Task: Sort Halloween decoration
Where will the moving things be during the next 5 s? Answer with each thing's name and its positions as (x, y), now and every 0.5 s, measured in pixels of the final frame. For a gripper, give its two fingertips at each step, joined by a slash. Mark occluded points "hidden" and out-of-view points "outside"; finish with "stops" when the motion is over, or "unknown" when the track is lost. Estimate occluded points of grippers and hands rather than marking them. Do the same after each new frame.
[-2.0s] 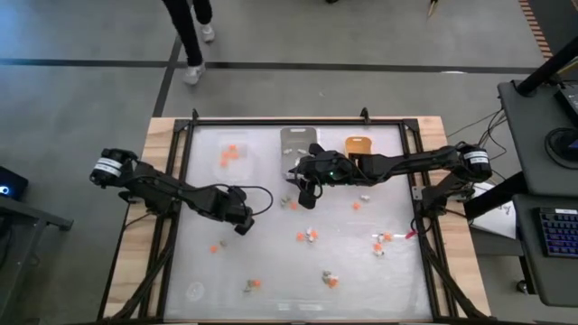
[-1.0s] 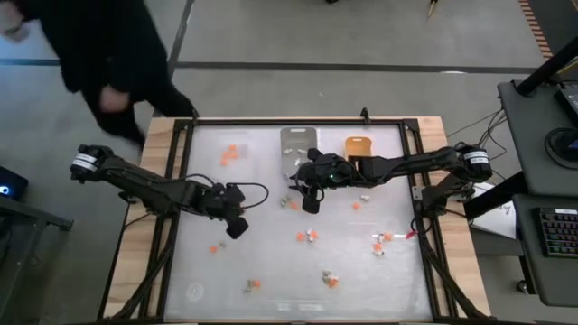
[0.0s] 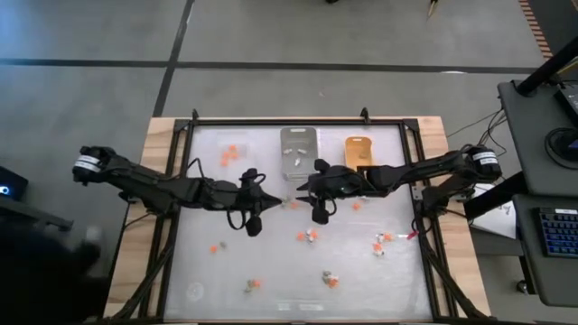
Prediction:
small gray decoration: (283, 202) (285, 204) (288, 201) (288, 200) (289, 199) (289, 198) (288, 198) (290, 202) (296, 218) stops
robot's right gripper: (297, 199)/(297, 191) (291, 206)/(291, 192) (289, 204)/(289, 191) (288, 202)/(288, 191) (287, 198)/(287, 192) (287, 195)/(287, 194) (287, 194)/(287, 194) (287, 195)/(287, 195) (292, 198)/(292, 198) (301, 206)/(301, 206) (301, 216)/(301, 216)

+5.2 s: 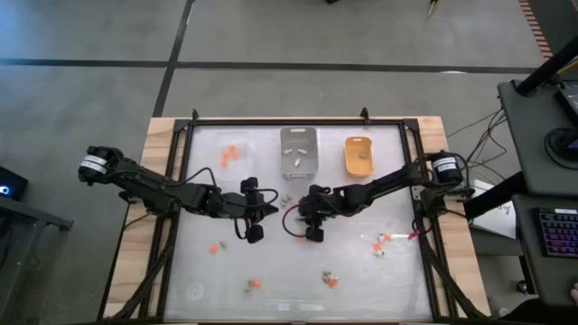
robot's left gripper: (278, 210)/(278, 210) (278, 210)/(278, 210) (278, 210)/(278, 210) (275, 208)/(275, 208) (274, 209)/(274, 209) (266, 211)/(266, 211) (236, 231)/(236, 231) (231, 238)/(231, 238) (237, 221)/(237, 222) (229, 206)/(233, 216) (227, 204)/(231, 212)
robot's right gripper: (300, 220)/(300, 216) (297, 222)/(297, 215) (298, 215)/(298, 214) (344, 165)/(344, 165) (354, 150)/(356, 149) (346, 149)/(353, 145) (334, 154)/(340, 149) (331, 162)/(336, 157) (324, 177)/(328, 171) stops

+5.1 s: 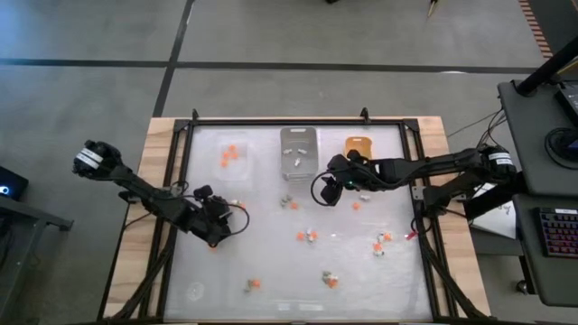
robot's left gripper: (228, 204)/(232, 212) (228, 202)/(230, 208) (228, 204)/(229, 207) (229, 207)/(230, 208) (232, 211)/(232, 211) (235, 214)/(235, 214) (236, 215)/(236, 217) (236, 212)/(239, 220) (238, 215)/(240, 218) stops
robot's right gripper: (322, 178)/(326, 172) (321, 177)/(326, 172) (321, 179)/(325, 173) (329, 215)/(331, 209) (319, 215)/(320, 212) stops

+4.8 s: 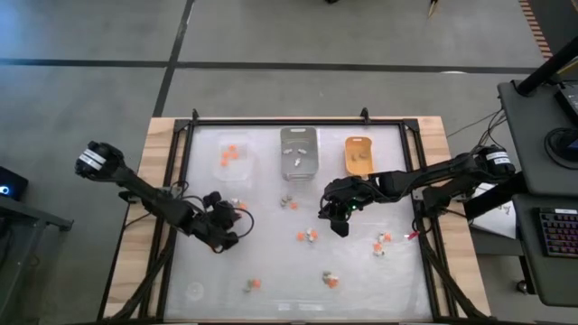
robot's left gripper: (240, 216)/(240, 216) (241, 199)/(241, 199) (229, 159)/(229, 159) (225, 154)/(229, 157) (242, 163)/(246, 167) (251, 171)/(254, 176) stops
robot's right gripper: (319, 217)/(319, 215) (316, 216)/(316, 214) (316, 216)/(316, 214) (315, 215)/(315, 213) (315, 214)/(316, 212) (330, 222)/(331, 221) (373, 237)/(375, 235) (377, 236)/(381, 234) (377, 240)/(386, 236) (378, 240)/(385, 237) (377, 238)/(381, 236)

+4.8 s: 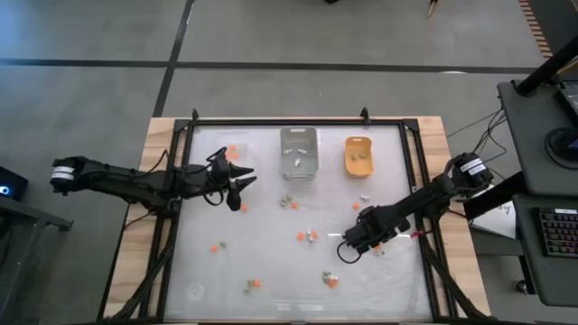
small white ghost: hidden hidden hidden (317, 167) hidden hidden hidden hidden (285, 151) stops
robot's left gripper: (254, 171)/(256, 177) (254, 171)/(256, 177) (255, 168)/(257, 174) (254, 163)/(256, 169) (254, 164)/(256, 170) (254, 165)/(257, 171) (255, 167)/(257, 172) (254, 176)/(256, 181) (249, 197)/(252, 200) (239, 217)/(242, 220) (226, 234)/(230, 238)
robot's right gripper: (377, 239)/(383, 236) (377, 236)/(378, 235) (361, 222)/(362, 221) (314, 166)/(314, 165) (298, 135)/(299, 134) (289, 138)/(289, 137) (286, 139)/(290, 135) (285, 146)/(289, 141) (288, 174)/(292, 167) (289, 182)/(292, 175) (290, 191)/(293, 184)

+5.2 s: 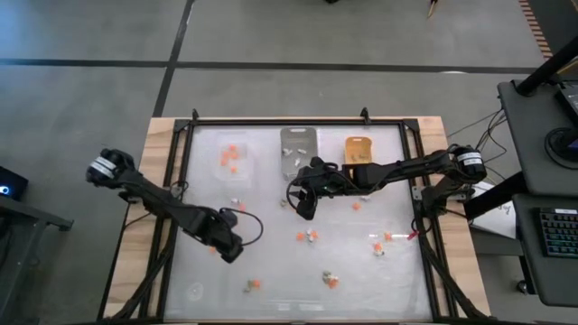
small gray decoration: hidden hidden hidden hidden hidden hidden (284, 216) (289, 215) (291, 212) (292, 211) (295, 208)
robot's left gripper: (221, 239)/(226, 243) (218, 237)/(225, 244) (220, 239)/(227, 247) (222, 241)/(226, 247) (223, 242)/(226, 246) (243, 226)/(245, 230) (282, 211)/(282, 217) (292, 214)/(292, 219) (292, 211)/(292, 215) (294, 210)/(293, 214) (297, 206)/(296, 210)
robot's right gripper: (290, 192)/(293, 185) (290, 193)/(293, 185) (290, 193)/(293, 185) (290, 193)/(293, 185) (291, 193)/(293, 186) (306, 199)/(307, 191) (307, 219)/(306, 210) (298, 221)/(297, 212) (296, 221)/(295, 212) (294, 216)/(294, 207) (294, 216)/(294, 207)

